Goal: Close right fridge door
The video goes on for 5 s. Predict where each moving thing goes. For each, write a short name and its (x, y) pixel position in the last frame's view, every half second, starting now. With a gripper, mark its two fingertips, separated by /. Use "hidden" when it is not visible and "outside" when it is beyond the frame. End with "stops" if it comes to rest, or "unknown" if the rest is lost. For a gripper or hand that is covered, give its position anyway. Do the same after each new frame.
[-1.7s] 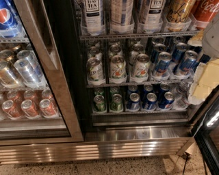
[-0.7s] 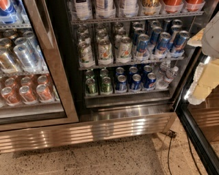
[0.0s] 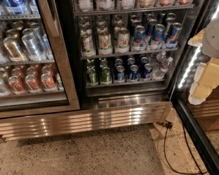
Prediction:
steel-framed glass fridge door: (201, 96) (199, 85) (193, 76) (186, 66) (163, 55) (142, 53) (135, 53) (132, 54) (123, 56) (118, 60) (113, 63)
robot gripper: (188, 42)/(192, 102) (188, 42)/(191, 102) (187, 42)/(191, 102) (187, 43)/(191, 102) (188, 42)/(192, 102) (187, 43)/(191, 102) (185, 51)/(188, 94) (183, 62)/(184, 84) (183, 67)/(183, 74) stops

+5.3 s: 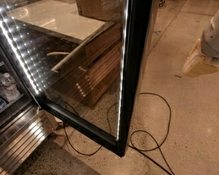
steel-framed glass fridge door: (87, 65) (87, 65) (87, 65) (87, 65) (87, 65) (100, 66) (127, 65) (141, 64) (147, 60) (148, 56) (159, 56)
robot gripper: (183, 68)/(183, 74) (184, 67)/(184, 73) (183, 64)/(184, 69) (175, 56)/(176, 61) (166, 49)/(168, 53) (155, 48)/(157, 52) (150, 46)/(152, 50) (149, 45)/(151, 49) stops

